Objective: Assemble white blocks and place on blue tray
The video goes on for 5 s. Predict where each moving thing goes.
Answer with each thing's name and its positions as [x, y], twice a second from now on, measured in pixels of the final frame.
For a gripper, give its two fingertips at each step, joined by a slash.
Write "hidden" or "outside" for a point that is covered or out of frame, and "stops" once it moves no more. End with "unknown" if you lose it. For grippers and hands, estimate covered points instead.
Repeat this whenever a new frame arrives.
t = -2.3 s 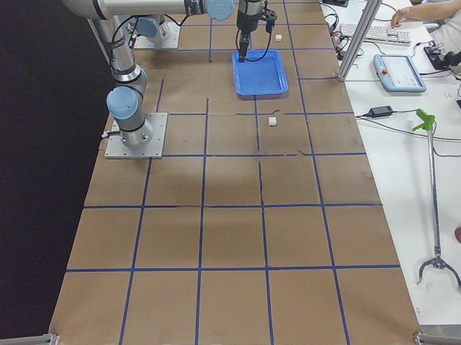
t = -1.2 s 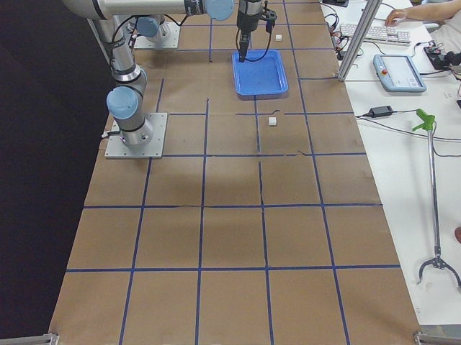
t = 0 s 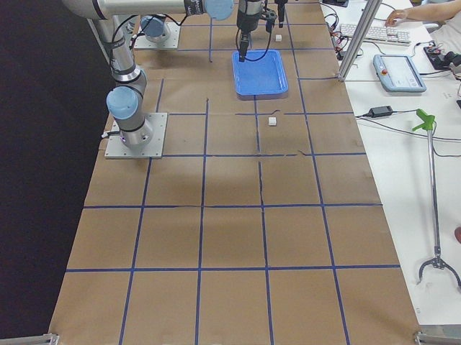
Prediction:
small white block: [279, 37] [279, 37] [279, 37] hidden hidden hidden hidden hidden [258, 70] stops
robot's left gripper: [280, 26]/[280, 33] [277, 35]/[278, 42] [278, 37]/[278, 40] [281, 33]/[279, 37] [271, 49]/[266, 52] [262, 61]/[256, 62] [260, 69]/[254, 70] [261, 70]/[254, 71] [264, 54]/[248, 56] [254, 26]/[238, 28] [248, 10]/[231, 11]
robot's right gripper: [244, 47]/[241, 61] [244, 48]/[242, 62] [247, 52]/[251, 67] [252, 63]/[264, 76] [259, 76]/[278, 85] [262, 86]/[282, 90] [263, 95]/[283, 97] [266, 108]/[285, 107] [266, 117]/[284, 115] [262, 120]/[279, 119] [263, 120]/[278, 120]

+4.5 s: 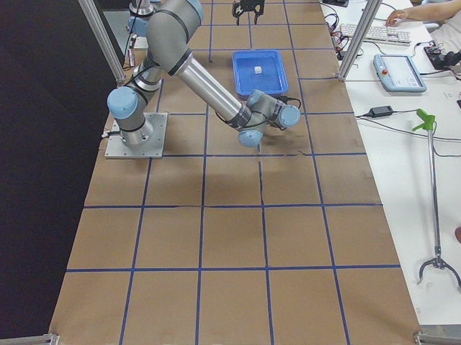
robot's left gripper: [254, 26]/[238, 27] [248, 10]/[231, 11] [248, 0]/[235, 5] outside/[238, 1] outside outside stops
robot's right gripper: [262, 120]/[279, 119] [263, 120]/[278, 120] [268, 120]/[275, 120] [273, 114]/[280, 114] [272, 91]/[279, 91] [266, 71]/[273, 71] [261, 70]/[268, 70] [258, 73]/[264, 73] stops

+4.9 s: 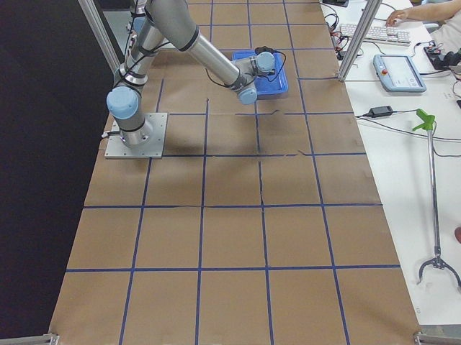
robot's right gripper: [256, 73]/[262, 73] [256, 72]/[262, 73] [255, 72]/[262, 73] [255, 73]/[261, 74] [255, 73]/[261, 74] [254, 73]/[262, 73] [254, 72]/[263, 73] [254, 68]/[269, 72] [255, 68]/[269, 77] [255, 72]/[263, 85] [254, 56]/[255, 71]

